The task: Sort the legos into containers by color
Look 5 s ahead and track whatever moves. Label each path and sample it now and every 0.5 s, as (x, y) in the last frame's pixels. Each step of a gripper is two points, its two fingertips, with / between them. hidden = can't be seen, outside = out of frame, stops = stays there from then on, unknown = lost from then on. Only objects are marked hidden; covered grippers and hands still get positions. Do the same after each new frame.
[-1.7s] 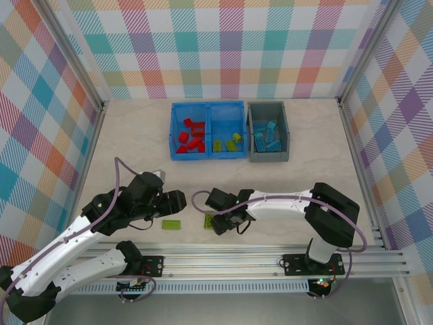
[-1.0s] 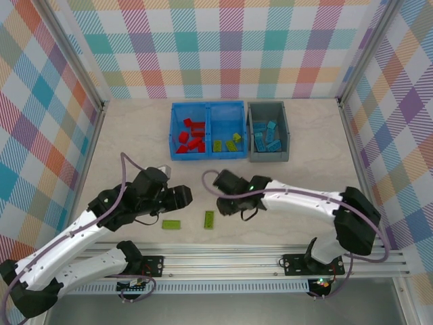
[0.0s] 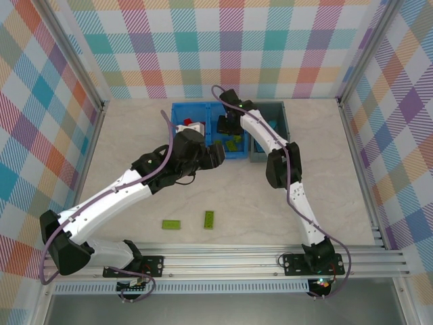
long green lego brick: (209, 219) (209, 219) (209, 219) (209, 219) (208, 217) (223, 172) hidden hidden hidden (219, 129) (219, 129)
robot's left gripper: (204, 154)/(220, 151) (196, 170)/(213, 168) (195, 203)/(213, 203) (201, 216)/(217, 218) (205, 218)/(213, 219) (222, 172)/(230, 172) (222, 126)/(228, 126) (216, 120)/(224, 120) (213, 124)/(226, 125) (215, 116)/(229, 115) (160, 136)/(178, 129)
robot's right gripper: (221, 130)/(230, 131) (217, 119)/(229, 119) (238, 168)/(253, 165) (248, 204)/(262, 201) (244, 203)/(257, 201) (241, 178)/(253, 175) (244, 134)/(257, 136) (240, 127)/(251, 130) (240, 131)/(251, 134) (243, 136)/(254, 138) (193, 192)/(204, 181)

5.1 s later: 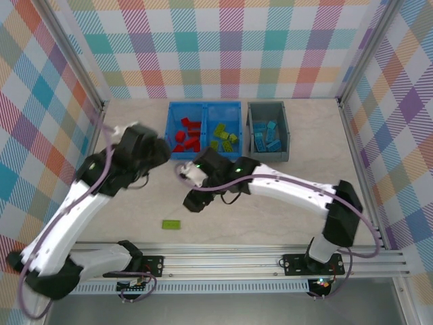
long green lego brick: (171, 224) (171, 224) (171, 224) (171, 224) hidden hidden hidden hidden hidden (212, 129) (212, 129)
robot's left gripper: (145, 154)/(163, 146) (85, 209)/(100, 196) (82, 212)/(97, 198) (82, 212)/(97, 197) (83, 212)/(98, 198) (97, 205)/(113, 193) (165, 166)/(180, 159) (195, 150)/(211, 145) (202, 147)/(218, 144) (202, 147)/(217, 144) (162, 155)/(186, 147)
robot's right gripper: (187, 204)/(197, 190) (169, 226)/(176, 210) (171, 230)/(177, 213) (171, 232)/(175, 217) (173, 230)/(176, 219) (180, 222)/(183, 214) (211, 151)/(218, 148) (214, 128)/(221, 128) (208, 122)/(217, 124) (207, 121)/(215, 122) (243, 119)/(260, 120)

